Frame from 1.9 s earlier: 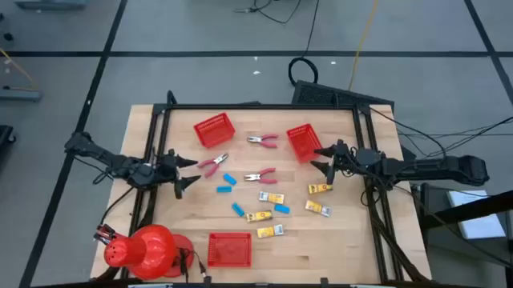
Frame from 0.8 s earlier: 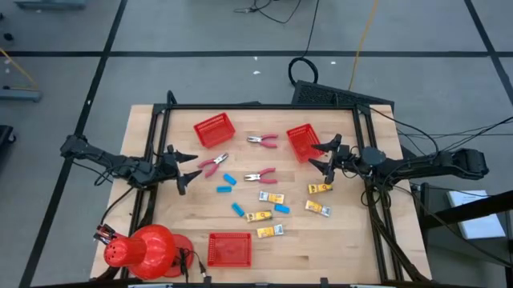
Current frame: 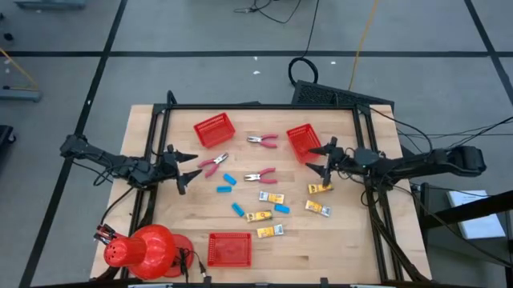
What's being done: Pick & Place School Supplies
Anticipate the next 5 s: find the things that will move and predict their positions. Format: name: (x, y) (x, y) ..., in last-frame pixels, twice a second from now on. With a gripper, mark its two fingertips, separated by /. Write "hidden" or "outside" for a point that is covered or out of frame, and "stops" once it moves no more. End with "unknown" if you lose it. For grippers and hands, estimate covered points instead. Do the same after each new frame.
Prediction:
pink-handled pliers: (261, 176) (261, 176) (261, 176) (261, 176) (261, 176) (261, 176) (259, 175) (255, 173) (261, 162) (284, 144) (302, 138)
robot's right gripper: (303, 164)/(306, 152) (274, 176)/(275, 163) (270, 185)/(270, 177) (265, 195)/(264, 183) (266, 187)/(266, 176) (267, 188)/(267, 178) (265, 187)/(265, 181) (258, 184)/(258, 183) (256, 167)/(256, 166) (288, 146)/(289, 144) (301, 144)/(302, 142)

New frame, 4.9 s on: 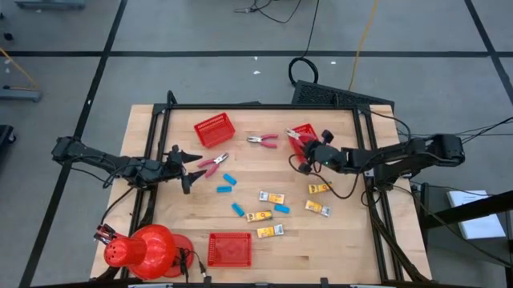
robot's right gripper: (299, 145)/(300, 144) (303, 145)/(304, 144) (306, 149)/(307, 147) (303, 151)/(308, 145) (288, 145)/(293, 137) (266, 157)/(269, 148) (264, 151)/(268, 142) (266, 148)/(269, 140) (266, 148)/(269, 140) (266, 147)/(269, 139) (263, 152)/(265, 146)

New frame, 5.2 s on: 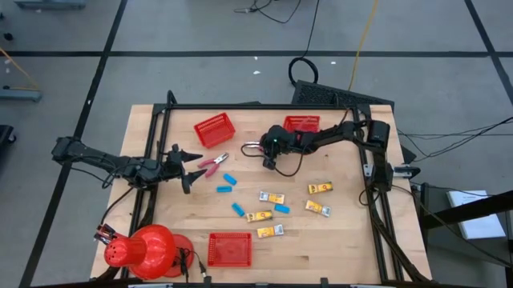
pink-handled pliers: (261, 146) (261, 148) (272, 134) (299, 128) (302, 130) stops
robot's right gripper: (263, 151)/(264, 150) (260, 150)/(261, 149) (274, 137)/(275, 135) (302, 132)/(303, 131) (301, 134)/(301, 133) (301, 135)/(302, 134) (301, 134)/(307, 127) (277, 145)/(281, 136) (277, 188)/(278, 177) (283, 201)/(284, 190) (286, 207)/(287, 196)

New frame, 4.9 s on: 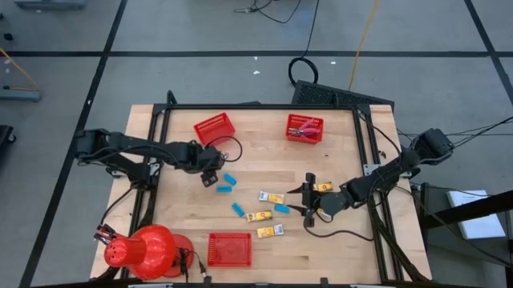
pink-handled pliers: (213, 164) (213, 164) (213, 164) (214, 163) (215, 163) (216, 163) (217, 164) (217, 164) (217, 164) (219, 163) (236, 157)
robot's left gripper: (204, 157)/(211, 169) (205, 160)/(212, 172) (205, 159)/(211, 171) (205, 156)/(211, 168) (204, 152)/(210, 164) (203, 158)/(207, 166) (208, 162)/(209, 165) (206, 160)/(211, 168) (207, 163)/(210, 168) (207, 164)/(208, 166) (231, 153)/(231, 155)

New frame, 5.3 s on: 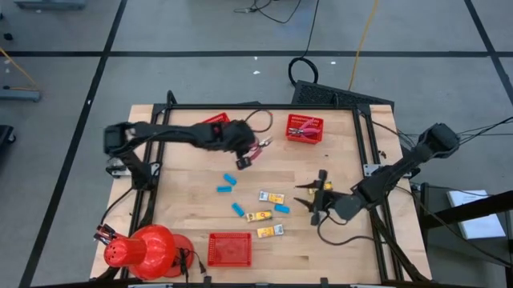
pink-handled pliers: (257, 148) (287, 135) (301, 128) (305, 127) (294, 133) (287, 147) (288, 160) (291, 164) stops
robot's left gripper: (250, 144)/(251, 145) (278, 128)/(278, 130) (294, 119)/(294, 121) (298, 118)/(298, 120) (284, 123)/(283, 125) (274, 142)/(274, 144) (279, 151)/(279, 153) (282, 154)/(282, 156) stops
robot's right gripper: (294, 196)/(296, 187) (306, 185)/(309, 175) (314, 175)/(318, 166) (316, 173)/(321, 164) (310, 171)/(313, 165) (300, 173)/(303, 162) (301, 166)/(306, 155) (298, 167)/(303, 156) (296, 167)/(299, 157) (296, 166)/(298, 160) (297, 167)/(298, 162)

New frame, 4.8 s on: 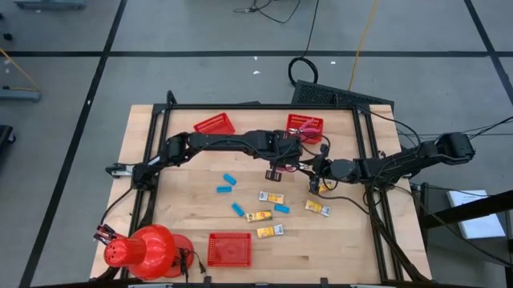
pink-handled pliers: (294, 166) (294, 166) (293, 155) (295, 146) (303, 134) (305, 129) stops
robot's left gripper: (284, 156)/(284, 158) (284, 153)/(283, 159) (267, 146)/(265, 159) (247, 135)/(249, 149) (230, 147)/(233, 158) (229, 148)/(232, 159) (229, 148)/(232, 159) (227, 156)/(229, 167) (225, 168)/(227, 178) (227, 171)/(227, 182) (228, 172)/(228, 182)
robot's right gripper: (297, 166)/(298, 162) (297, 167)/(299, 162) (298, 160)/(300, 156) (299, 155)/(301, 151) (309, 138)/(311, 134) (311, 135)/(314, 132) (306, 135)/(314, 126) (294, 154)/(298, 144) (291, 173)/(293, 161) (291, 177)/(293, 165) (292, 177)/(293, 165)

